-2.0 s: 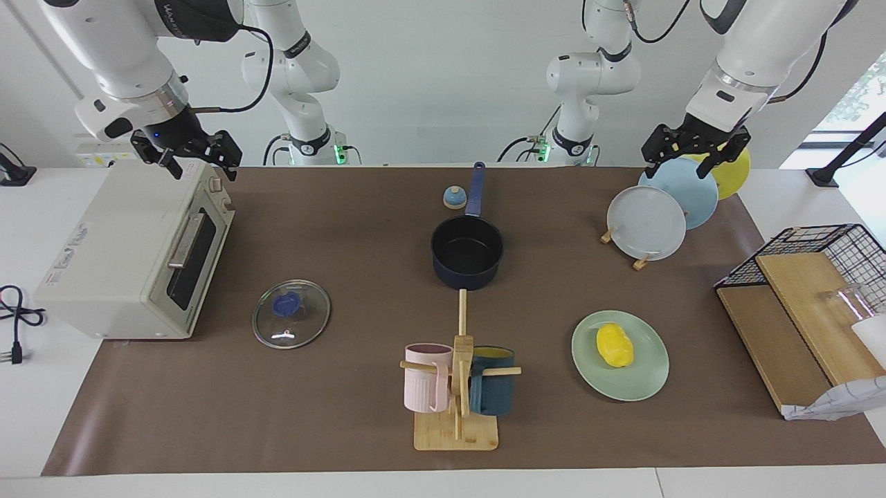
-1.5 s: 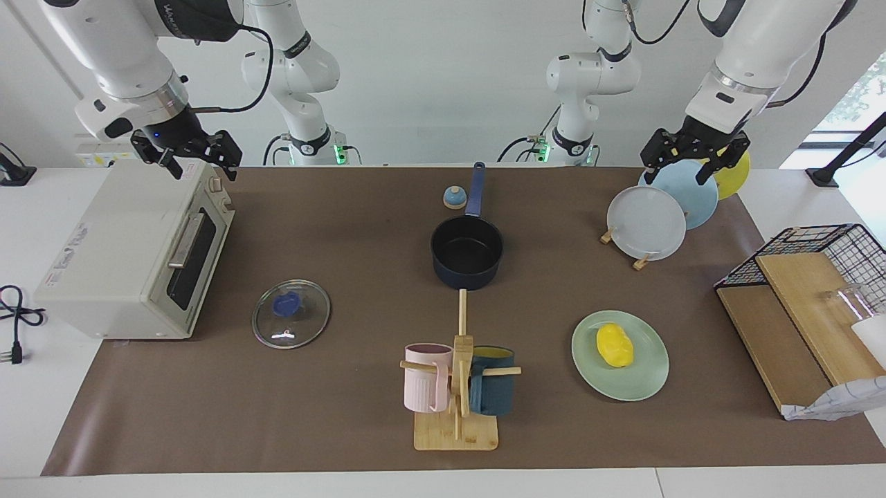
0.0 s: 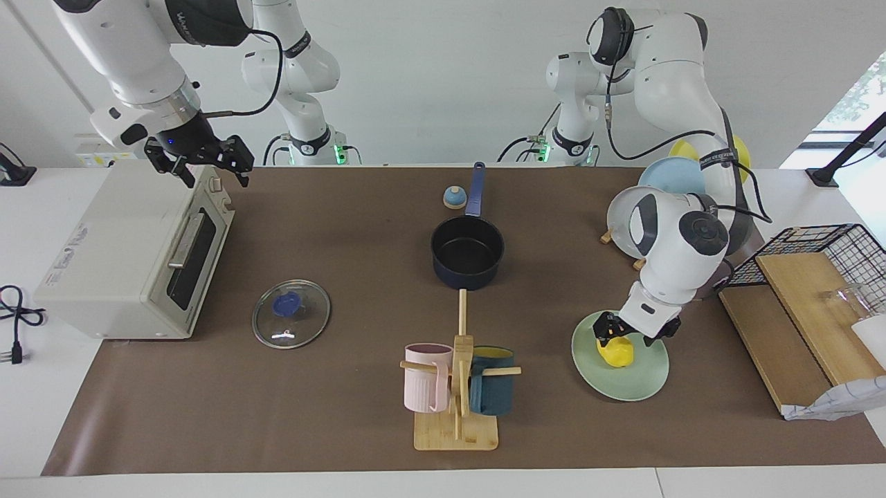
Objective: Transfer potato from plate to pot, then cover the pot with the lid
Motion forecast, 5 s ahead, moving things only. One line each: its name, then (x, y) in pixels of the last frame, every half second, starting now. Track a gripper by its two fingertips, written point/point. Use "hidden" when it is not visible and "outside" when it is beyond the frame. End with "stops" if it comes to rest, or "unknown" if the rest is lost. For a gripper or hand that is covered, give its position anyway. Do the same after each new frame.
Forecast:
yellow potato: (615, 347) (617, 351) (621, 353) (625, 335) (590, 246) (495, 222) (478, 238) (472, 244) (468, 249) stops
glass lid with blue knob: (291, 314) (291, 314) (291, 314) (291, 314) (291, 314) (291, 314) (291, 314) (296, 307) (312, 287) (317, 256) (334, 241)
robot's left gripper: (605, 344)/(646, 342) (604, 351)/(643, 348) (604, 352)/(637, 349) (616, 348)/(644, 345) (571, 233)/(600, 230) (478, 226)/(504, 225) (464, 239)/(489, 238) (459, 247)/(483, 246) (452, 254)/(476, 253) (449, 253)/(484, 252) (489, 237)/(530, 236)
robot's right gripper: (195, 186)/(245, 186) (251, 239)/(297, 234) (268, 291)/(310, 285) (274, 303)/(314, 293) (268, 311)/(308, 302) (269, 312)/(303, 304) (274, 312)/(301, 305) (277, 308)/(305, 301) (298, 285)/(328, 278) (303, 248)/(335, 241) (303, 233)/(336, 227)

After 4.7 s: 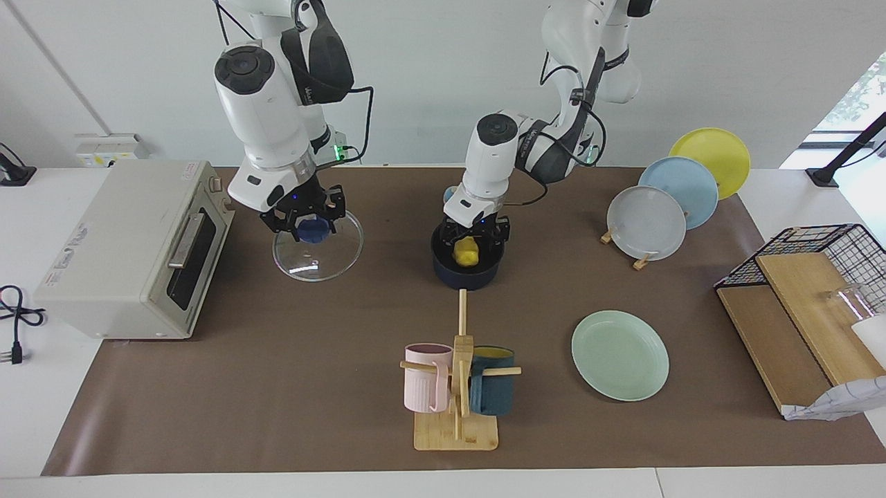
glass lid with blue knob: (317, 245) (347, 239) (425, 237) (465, 240) stops
robot's left gripper: (452, 251)/(488, 250) (529, 223)/(572, 222) (645, 199)/(693, 199) (647, 187)/(694, 187) (649, 176)/(697, 177) stops
robot's right gripper: (300, 239)/(332, 231) (328, 232)/(360, 226) (433, 225)/(462, 222) (452, 232)/(479, 231) (459, 237)/(486, 237) (458, 238)/(485, 238) (458, 238)/(484, 238) (456, 237)/(482, 237) (456, 237)/(482, 237) (447, 236)/(486, 237) (386, 228)/(431, 230)

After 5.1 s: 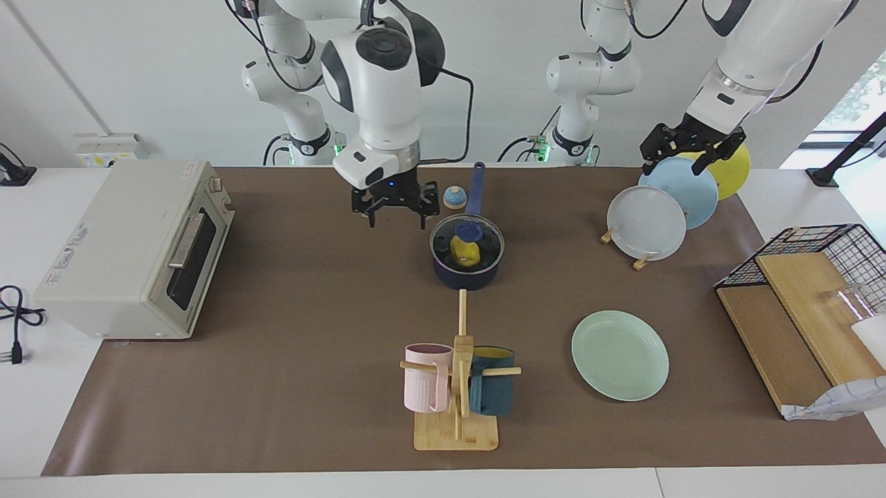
robot's right gripper: (373, 225)/(419, 227) (253, 200)/(304, 198) (237, 186)/(289, 184) (207, 188)/(258, 185) (205, 185)/(255, 183) (210, 184)/(261, 181) (206, 181)/(256, 179) (193, 181)/(243, 180) stops

